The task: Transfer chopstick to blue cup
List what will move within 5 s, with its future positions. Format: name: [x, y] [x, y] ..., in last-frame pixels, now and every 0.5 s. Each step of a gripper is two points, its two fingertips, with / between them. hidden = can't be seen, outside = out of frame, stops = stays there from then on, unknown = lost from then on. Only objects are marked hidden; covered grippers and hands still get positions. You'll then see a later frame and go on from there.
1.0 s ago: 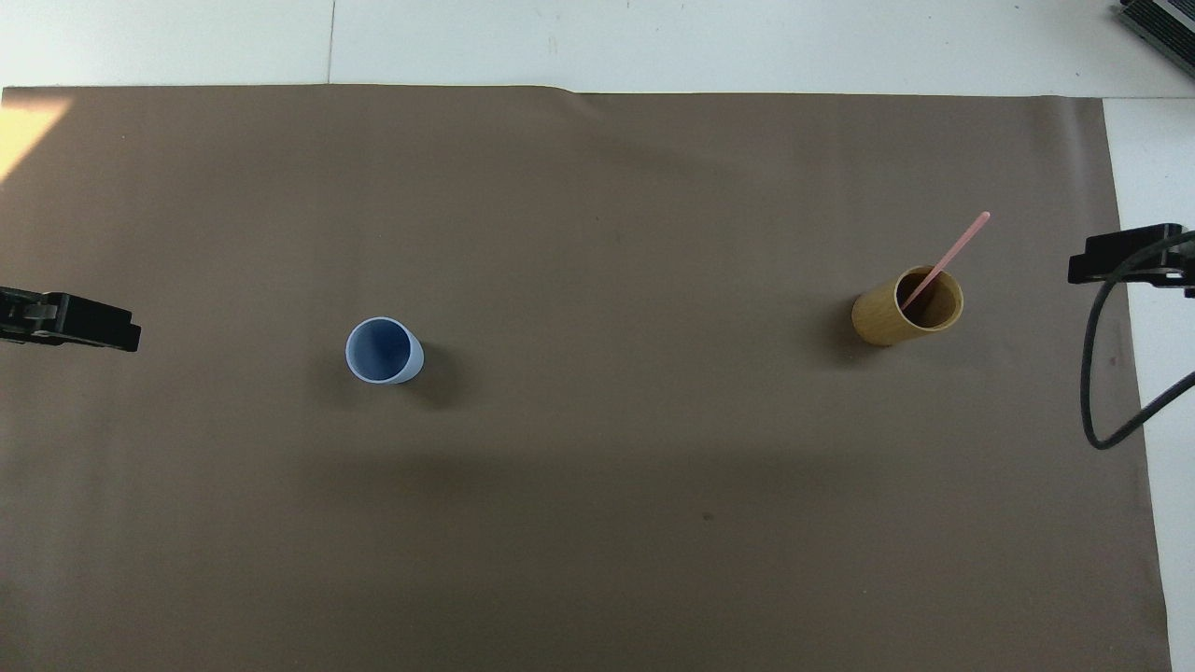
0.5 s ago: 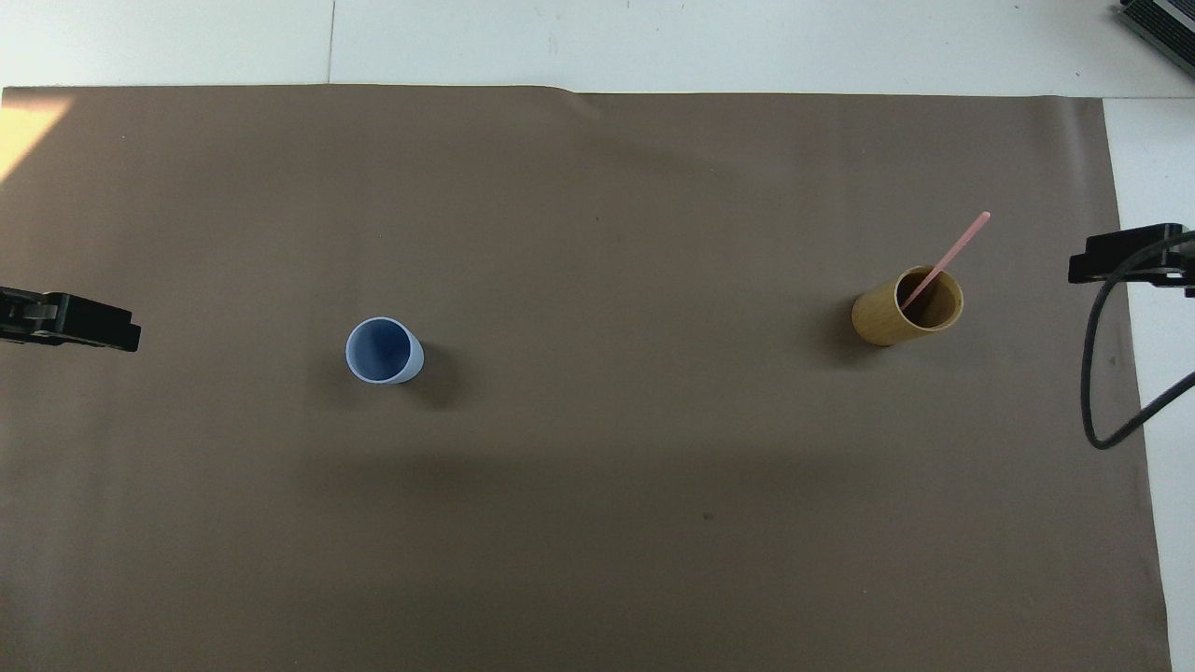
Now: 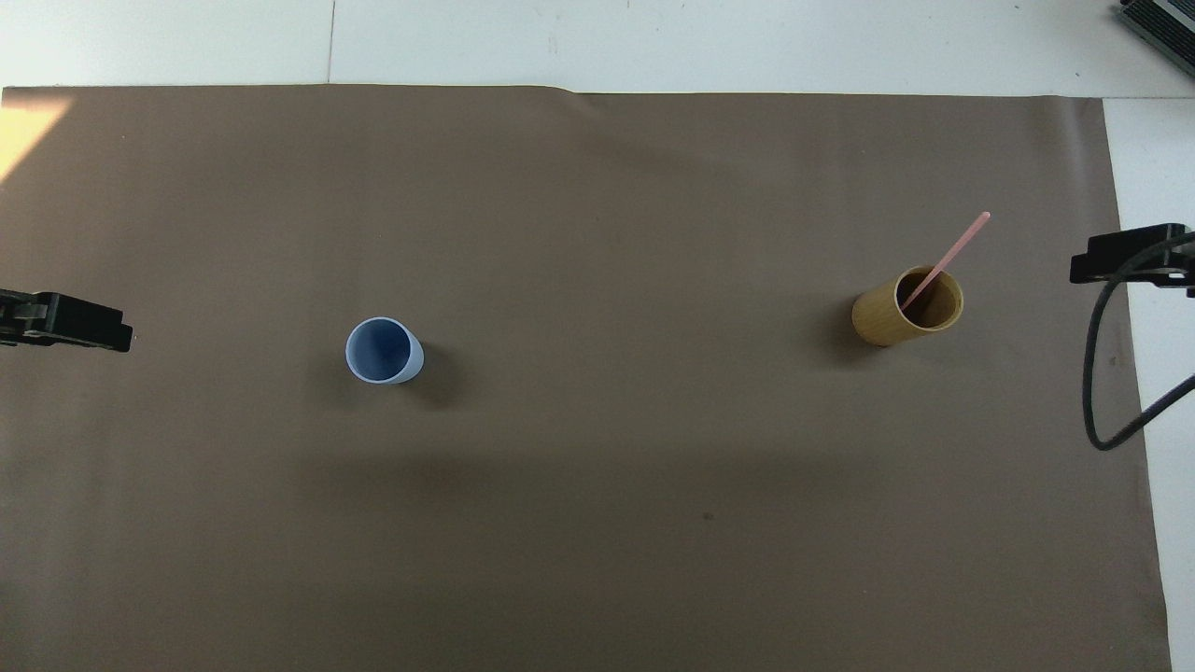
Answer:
blue cup: [385, 351] [385, 351] [385, 351] [384, 351] [385, 350] [439, 323] [574, 324] [632, 352] [645, 363] stops
pink chopstick: [939, 269] [939, 269] [939, 269] [939, 269] [939, 269] [939, 269] [939, 269] [939, 269] [938, 273] [952, 274] [991, 263]
robot's left gripper: [123, 344]/[19, 345] [275, 336]/[188, 348] [347, 324]/[274, 341] [382, 350]/[319, 364] [357, 355]/[351, 356] [390, 320]/[386, 321] [568, 330]/[564, 331] [616, 366]/[612, 366] [634, 359]/[609, 361] [614, 325]/[539, 335] [427, 275]/[341, 280]
robot's right gripper: [1192, 276]/[1082, 263] [1185, 262]/[1076, 249] [1177, 238]/[1070, 224] [1177, 237]/[1070, 224] [1177, 237]/[1070, 224] [1159, 219]/[1057, 206] [1068, 184]/[983, 172] [1013, 211]/[937, 200] [980, 232]/[951, 229] [999, 215]/[992, 215] [1054, 210]/[1045, 209]

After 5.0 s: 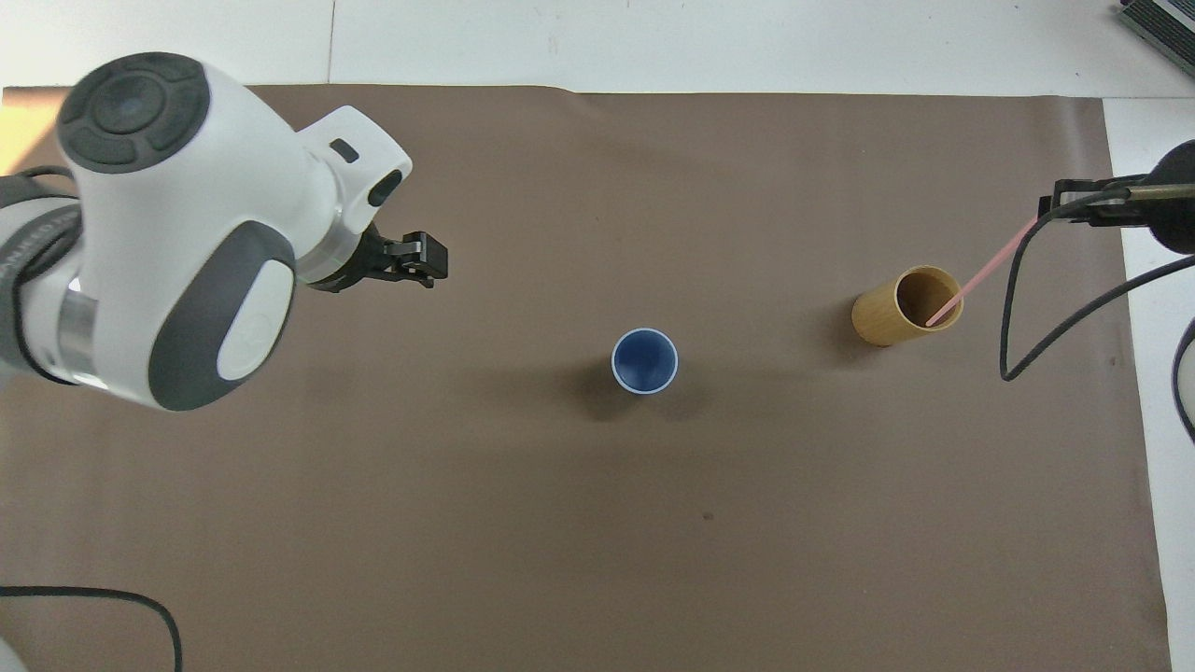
pink chopstick: [991, 263] [840, 233] [767, 252] [678, 299] [643, 337] [646, 344] [645, 344] [637, 325] stops
robot's left gripper: [427, 275]/[341, 280] [258, 286]/[170, 281] [154, 289]/[64, 275] [91, 332]/outside [85, 349]/outside [98, 367]/outside [103, 370]/outside [91, 369]/outside stops
robot's right gripper: [1054, 210]/[1045, 209] [873, 195]/[865, 196] [718, 247]/[709, 250] [671, 290]/[663, 293] [645, 314]/[638, 316] [655, 325]/[646, 328] [684, 309]/[625, 320] [856, 252]/[764, 246] [1066, 276]/[959, 255] [1158, 313]/[1043, 286] [1150, 322]/[1036, 295]

